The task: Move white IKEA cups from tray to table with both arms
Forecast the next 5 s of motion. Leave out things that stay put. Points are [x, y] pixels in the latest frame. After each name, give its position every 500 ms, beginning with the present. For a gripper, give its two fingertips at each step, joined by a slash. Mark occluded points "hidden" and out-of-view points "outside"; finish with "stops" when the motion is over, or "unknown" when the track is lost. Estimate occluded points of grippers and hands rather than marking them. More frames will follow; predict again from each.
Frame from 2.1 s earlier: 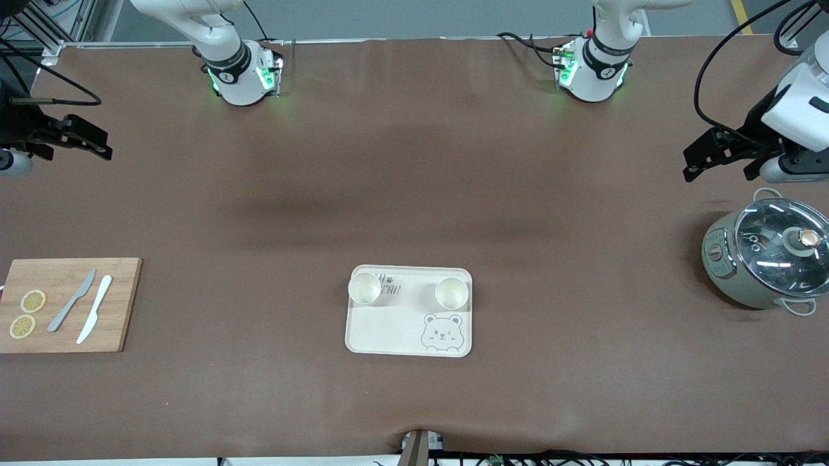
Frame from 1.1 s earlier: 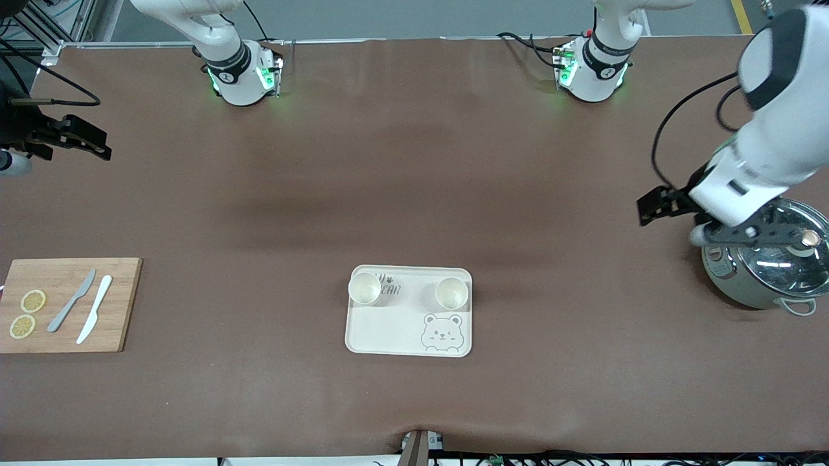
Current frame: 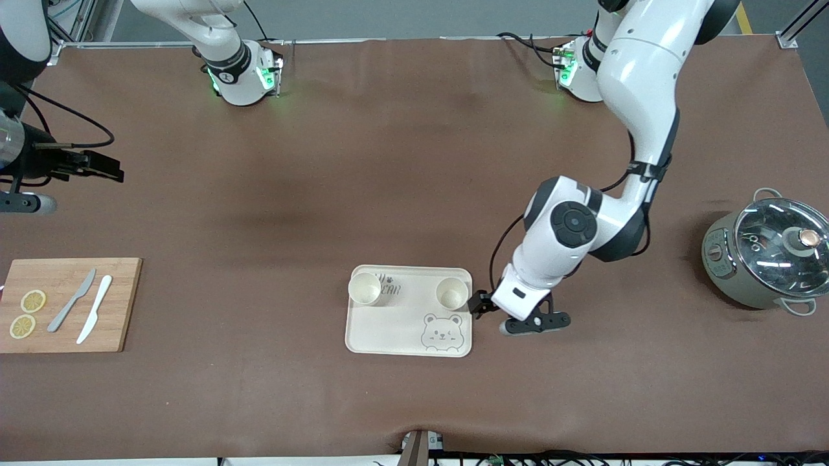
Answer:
white cup: [365, 289] [365, 289] [365, 289] [365, 289] [365, 289] [366, 288] [367, 287] [362, 284] [316, 266] [237, 251] [199, 244]
white cup: [451, 293] [451, 293] [451, 293] [451, 291] [470, 286] [500, 278] [552, 268] [591, 261] [595, 256] stops
robot's left gripper: [477, 315]/[514, 311] [448, 314]/[483, 312] [446, 290]/[479, 288] [459, 290]/[467, 289] [464, 292]/[466, 292] [522, 277]/[523, 277] [589, 263]/[590, 263] [606, 259]/[607, 259] [602, 260]/[612, 258] [614, 261]/[652, 254] [636, 262]/[680, 253]
robot's right gripper: [70, 176]/[120, 177] [91, 191]/[138, 192] [138, 223]/[176, 228] [202, 237]/[237, 249] [272, 248]/[302, 268] [344, 253]/[368, 271] [354, 270]/[366, 280] [358, 277]/[359, 278] [299, 258]/[300, 258] [218, 247]/[219, 247] [180, 243]/[181, 243]

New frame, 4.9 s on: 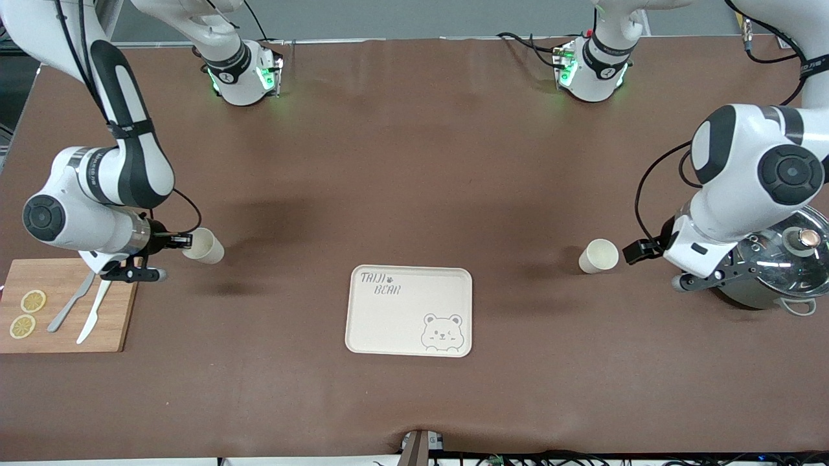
white cup: [203, 246] [188, 239] stops
robot's left gripper: [631, 260]/[673, 252] [644, 260]/[690, 251] [647, 247]/[693, 238] [657, 220]/[706, 210] [667, 204]/[718, 194] [678, 197]/[730, 186] [695, 172]/[750, 163] [681, 148]/[734, 142] [685, 150]/[739, 145] [680, 155]/[733, 151] [679, 162]/[733, 159]
robot's right gripper: [187, 244]/[187, 244] [170, 239]/[171, 239] [167, 239]/[174, 239] [119, 242]/[154, 242] [49, 231]/[98, 227] [39, 167]/[94, 169] [26, 131]/[81, 137] [36, 137]/[87, 145] stops

